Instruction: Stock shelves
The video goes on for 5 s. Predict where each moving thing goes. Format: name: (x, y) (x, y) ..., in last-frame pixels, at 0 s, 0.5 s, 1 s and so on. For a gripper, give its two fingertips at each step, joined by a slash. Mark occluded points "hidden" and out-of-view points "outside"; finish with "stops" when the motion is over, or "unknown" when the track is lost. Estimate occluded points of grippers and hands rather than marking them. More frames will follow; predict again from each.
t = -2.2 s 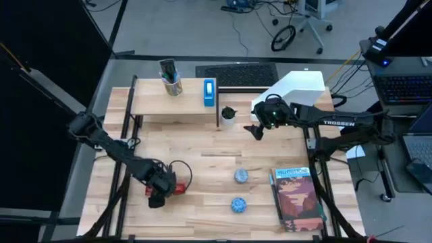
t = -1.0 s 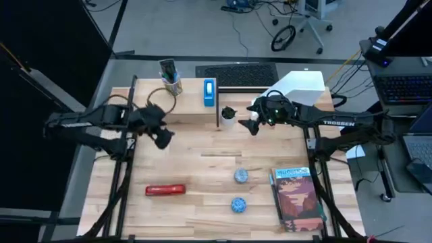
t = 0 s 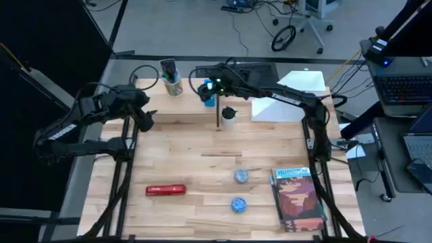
left gripper: (157, 111)/(150, 99) (158, 111)/(150, 99) (158, 111)/(150, 99) (158, 111)/(150, 99) (158, 111)/(150, 99) (158, 111)/(150, 99) (158, 111)/(150, 99) (159, 111)/(151, 99) (161, 111)/(154, 99) (178, 112)/(172, 100) (193, 112)/(185, 100)
right gripper: (201, 97)/(213, 91) (202, 99)/(215, 94) (202, 100)/(215, 95) (203, 99)/(214, 96) (204, 99)/(214, 96) (204, 99)/(214, 95) (204, 98)/(214, 95) (203, 98)/(214, 94) (204, 94)/(215, 90) (214, 86)/(210, 77) (216, 86)/(208, 74)

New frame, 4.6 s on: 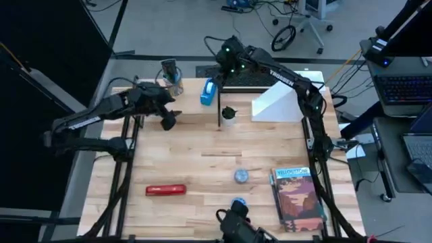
blue tape dispenser: (209, 92) (209, 92) (206, 94) (203, 96) (200, 99) (200, 99) (199, 99) (199, 99) (198, 97) (192, 108) (181, 130)
left gripper: (182, 112)/(175, 100) (195, 112)/(188, 101) (194, 111)/(187, 100) (194, 111)/(187, 99) (193, 110)/(187, 99) (187, 104)/(182, 92) (184, 104)/(180, 93) (183, 104)/(180, 93) (183, 102)/(178, 92) (175, 100)/(169, 90) (162, 98)/(154, 87)
right gripper: (216, 85)/(209, 74) (216, 86)/(207, 74) (214, 91)/(207, 78) (212, 95)/(206, 82) (211, 99)/(206, 86) (212, 97)/(208, 82) (210, 96)/(204, 83) (209, 97)/(203, 86) (208, 98)/(204, 89) (201, 111)/(199, 102) (191, 133)/(189, 124)

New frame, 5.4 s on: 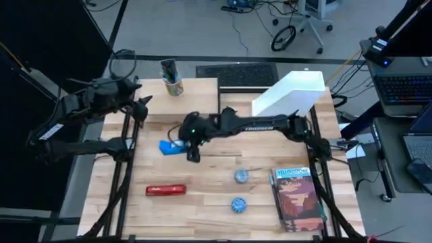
blue tape dispenser: (173, 147) (170, 160) (167, 173) stops
blue pen: (175, 80) (175, 80) (175, 80) (175, 80) (175, 80) (175, 80) (175, 80) (174, 80) (178, 77) (185, 74) hidden
right gripper: (183, 151)/(181, 142) (180, 165)/(178, 155) (176, 178)/(175, 168) (179, 121)/(183, 110) (179, 75)/(188, 64) (172, 78)/(179, 67) (171, 79)/(175, 70) (171, 77)/(173, 72) (176, 72)/(177, 69) (192, 85)/(193, 82) (209, 125)/(209, 122)

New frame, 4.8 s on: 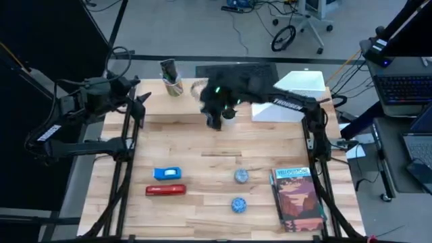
lavender pen: (177, 81) (177, 81) (177, 81) (177, 81) (177, 81) (177, 81) (177, 81) (177, 81) (176, 79) (173, 76) (171, 68)
right gripper: (207, 113)/(207, 109) (213, 143)/(213, 140) (213, 148)/(213, 144) (206, 148)/(207, 138) (196, 125)/(198, 116) (185, 101)/(189, 94) (175, 78)/(181, 72) (175, 77)/(179, 72) (175, 74)/(178, 70) (174, 70)/(175, 68) (172, 61)/(174, 58)

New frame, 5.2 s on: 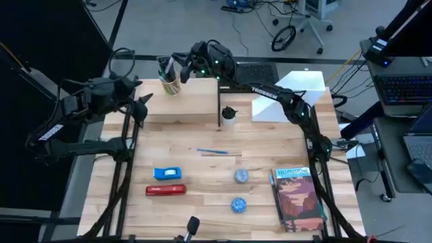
lavender pen: (169, 65) (188, 74) hidden hidden (216, 146) (218, 145) stops
left gripper: (153, 93)/(142, 82) (153, 93)/(142, 82) (153, 93)/(142, 82) (153, 93)/(142, 82) (153, 93)/(142, 82) (153, 93)/(143, 82) (153, 93)/(143, 82) (153, 93)/(143, 82) (156, 90)/(146, 79) (163, 82)/(153, 74) (168, 78)/(158, 71)
right gripper: (171, 57)/(173, 54) (187, 68)/(188, 65) (205, 122)/(205, 119) (209, 135)/(209, 132) (212, 146)/(212, 142) (197, 134)/(200, 125) (180, 114)/(186, 99) (173, 90)/(179, 76) (180, 80)/(187, 66) (196, 82)/(202, 69) (203, 85)/(208, 71)

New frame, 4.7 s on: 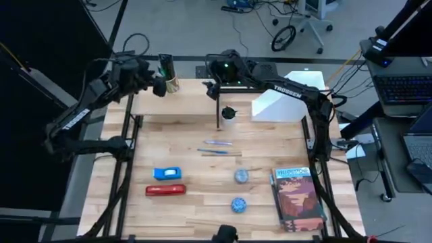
left gripper: (166, 78)/(156, 72) (169, 77)/(160, 70) (171, 77)/(164, 70) (171, 77)/(166, 72) (169, 75)/(166, 72) (166, 73)/(162, 68) (169, 71)/(161, 59) (174, 78)/(167, 65) (175, 80)/(169, 70) stops

